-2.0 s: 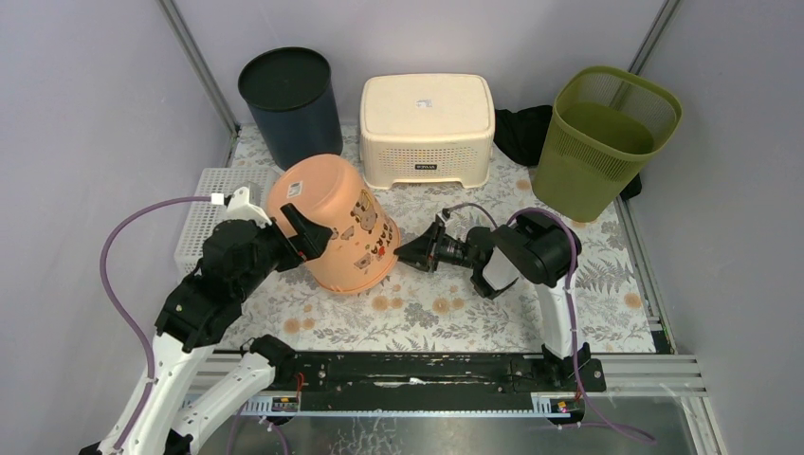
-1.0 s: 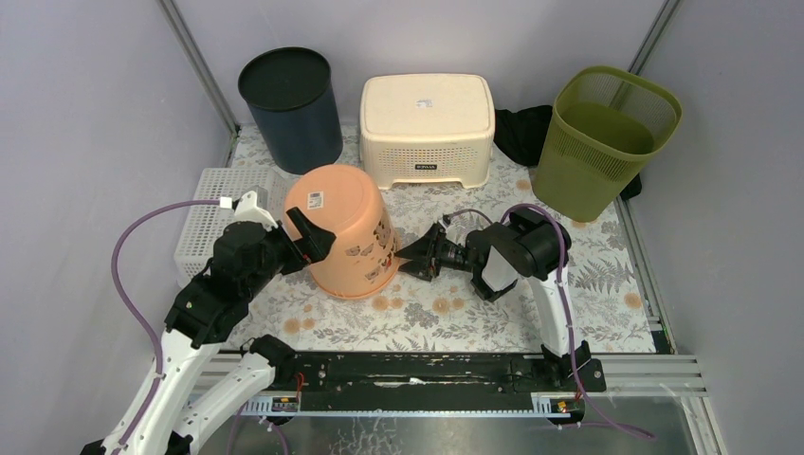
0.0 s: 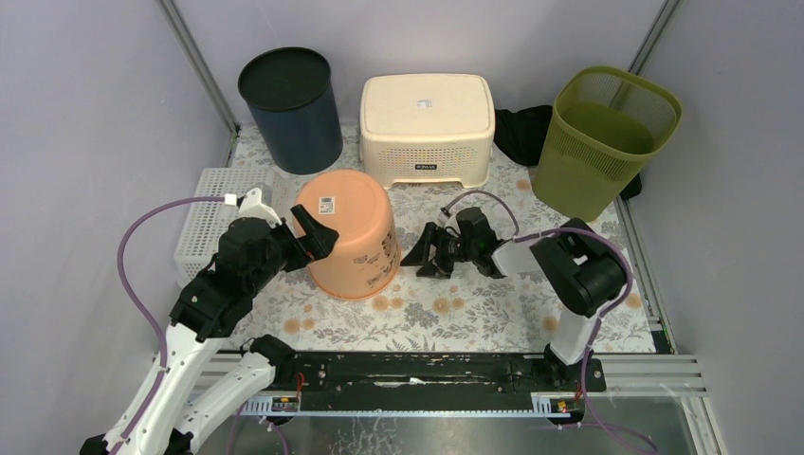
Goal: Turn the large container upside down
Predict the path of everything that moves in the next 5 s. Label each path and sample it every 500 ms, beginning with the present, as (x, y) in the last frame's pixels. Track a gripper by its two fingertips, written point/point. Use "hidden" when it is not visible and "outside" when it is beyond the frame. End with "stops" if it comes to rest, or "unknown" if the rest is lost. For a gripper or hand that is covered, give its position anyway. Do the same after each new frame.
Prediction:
orange plastic bucket: (348, 235) (348, 235) (343, 233) (325, 223) (319, 211) (321, 191) (322, 183) (322, 179) stops
robot's left gripper: (307, 244)/(339, 233) (307, 242)/(340, 231) (306, 243)/(337, 232) (299, 240)/(331, 230) (298, 242)/(330, 232) (298, 243)/(330, 233) (299, 243)/(332, 233) (309, 248)/(342, 238) (318, 246)/(352, 236) (328, 245)/(360, 236) (342, 254)/(370, 246)
robot's right gripper: (401, 264)/(417, 274) (378, 279)/(396, 283) (359, 279)/(378, 285) (344, 267)/(364, 274) (337, 253)/(357, 262) (343, 228)/(361, 239) (341, 220)/(357, 231) (337, 213)/(352, 222) (343, 209)/(358, 217) (358, 196)/(374, 198) (442, 148)/(469, 151)

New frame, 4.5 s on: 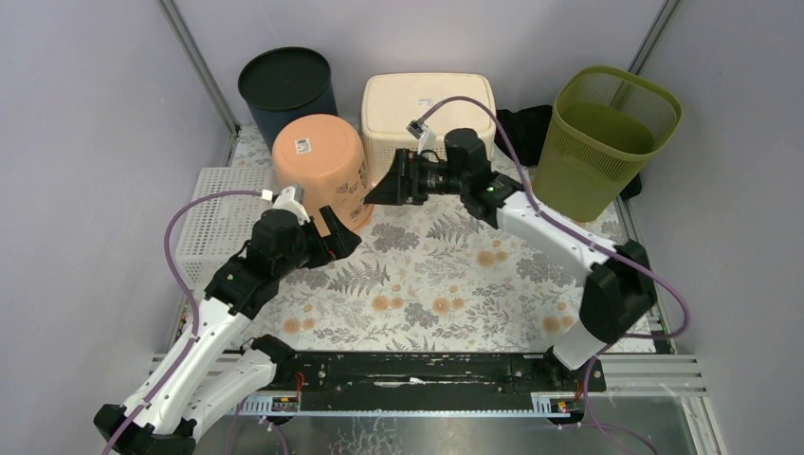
large green mesh basket: (604, 142) (604, 142) (604, 142) (604, 142) (604, 142) (604, 142) (606, 143) (614, 151) (610, 171) (574, 191) (540, 201)
robot's left gripper: (333, 248)/(363, 239) (343, 255)/(370, 248) (348, 274)/(372, 267) (351, 279)/(376, 272) (357, 280)/(381, 273) (358, 277)/(382, 269) (357, 276)/(381, 269) (357, 276)/(381, 269) (357, 275)/(381, 269) (354, 275)/(378, 269) (351, 277)/(374, 272)
robot's right gripper: (365, 198)/(382, 198) (460, 135)/(491, 138) (527, 109)/(569, 113) (552, 106)/(591, 116) (549, 105)/(585, 117) (549, 114)/(585, 124) (547, 127)/(579, 135) (551, 135)/(560, 137) (547, 145)/(555, 147) (508, 167)/(513, 168) (475, 182)/(481, 183)

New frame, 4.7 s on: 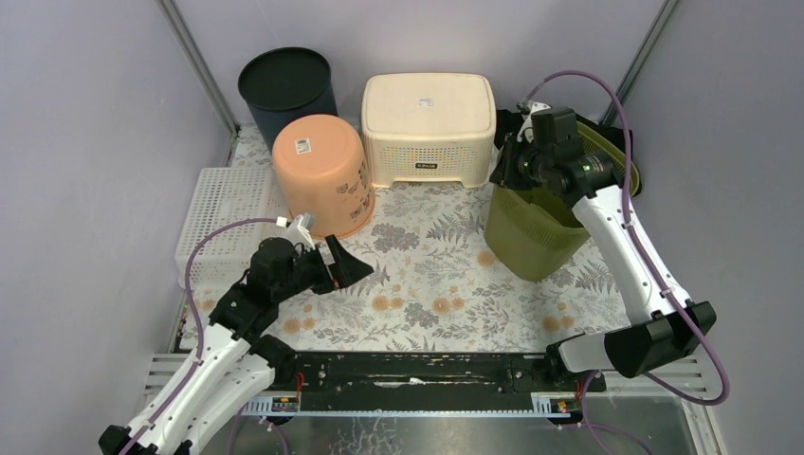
large green mesh basket: (558, 196) (525, 204) (512, 207) (511, 207) (511, 207) (511, 207) (510, 208) (499, 210) (488, 212) (463, 214) (447, 215)
robot's left gripper: (352, 276)/(375, 271) (351, 277)/(374, 271) (347, 274)/(371, 268) (343, 271)/(367, 265) (340, 271)/(365, 265) (340, 271)/(365, 265) (341, 271)/(366, 265) (341, 271)/(367, 264) (341, 268)/(367, 261) (341, 267)/(367, 260) (341, 262)/(367, 255)
robot's right gripper: (492, 178)/(498, 179) (458, 186)/(465, 187) (437, 183)/(464, 182) (458, 201)/(489, 195) (467, 216)/(495, 209) (463, 226)/(491, 217) (471, 228)/(488, 224) (464, 222)/(470, 220) (433, 214)/(439, 214) (393, 223)/(402, 222) (381, 226)/(408, 223)

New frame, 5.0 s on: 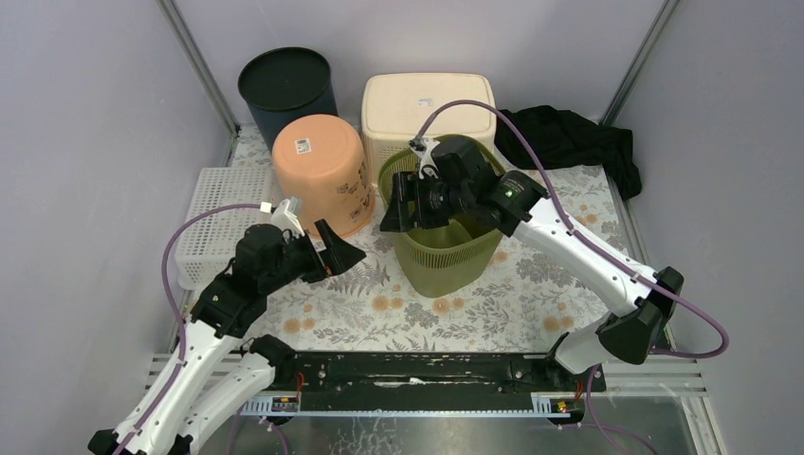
large green mesh basket: (447, 215) (447, 215) (447, 215) (447, 215) (447, 215) (447, 215) (447, 215) (447, 215) (446, 216) (428, 223) (407, 228)
robot's left gripper: (341, 262)/(367, 255) (345, 230)/(371, 222) (398, 181)/(423, 171) (454, 172)/(486, 157) (474, 183)/(507, 165) (482, 183)/(516, 165) (468, 191)/(504, 175) (453, 190)/(490, 175) (446, 190)/(483, 175) (447, 190)/(484, 175) (436, 206)/(475, 194)
robot's right gripper: (381, 227)/(407, 223) (415, 209)/(446, 201) (441, 222)/(469, 214) (480, 212)/(511, 208) (546, 187)/(569, 193) (522, 205)/(543, 210) (509, 224)/(530, 227) (507, 207)/(530, 216) (497, 203)/(505, 217) (486, 219)/(491, 228) (459, 246)/(466, 253)

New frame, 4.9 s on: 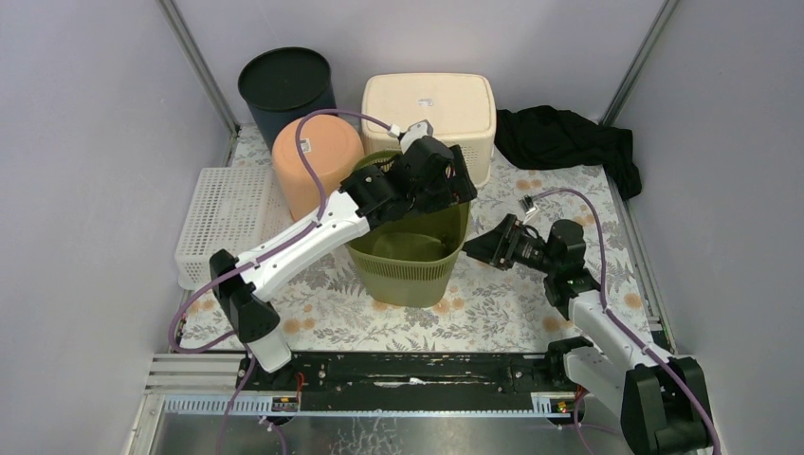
large green mesh basket: (408, 227) (402, 231) (395, 233) (387, 232) (380, 230) (379, 230) (378, 230) (399, 226) (433, 220) (449, 217) (461, 221)
robot's left gripper: (438, 203)/(476, 190) (429, 214)/(471, 209) (420, 226)/(463, 229) (417, 239)/(460, 248) (419, 238)/(456, 248) (434, 241)/(445, 244) (437, 242)/(437, 242) (440, 230)/(440, 230) (462, 210)/(462, 210) (453, 216)/(453, 215) (448, 214)/(448, 214)
robot's right gripper: (460, 245)/(467, 252) (459, 257)/(470, 265) (448, 243)/(460, 252) (441, 242)/(455, 249) (464, 258)/(483, 264) (469, 261)/(487, 266) (471, 260)/(489, 265) (479, 241)/(498, 243) (498, 230)/(518, 230) (508, 225)/(528, 224) (500, 221)/(518, 222)

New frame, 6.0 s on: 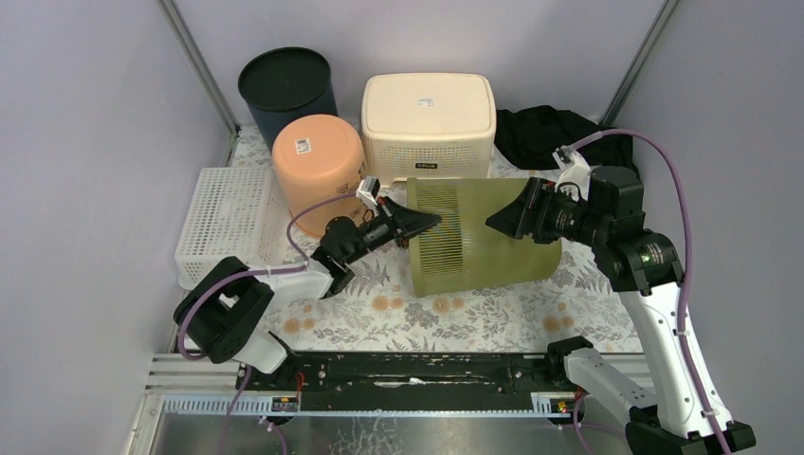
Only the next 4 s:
large green mesh basket: (480, 235) (502, 228) (527, 219) (558, 202) (586, 190) (604, 189) (610, 192) (617, 202) (617, 214)
robot's left gripper: (443, 215)/(443, 214) (451, 208)/(451, 208) (480, 195)/(480, 195) (510, 176)/(510, 176) (531, 172)/(531, 172) (537, 176)/(537, 176) (533, 186)/(527, 181) (530, 204)/(519, 191) (528, 208)/(519, 195)
robot's right gripper: (488, 220)/(507, 223) (493, 205)/(512, 206) (493, 197)/(513, 198) (495, 194)/(516, 194) (498, 191)/(522, 191) (497, 191)/(521, 192) (493, 198)/(517, 199) stops

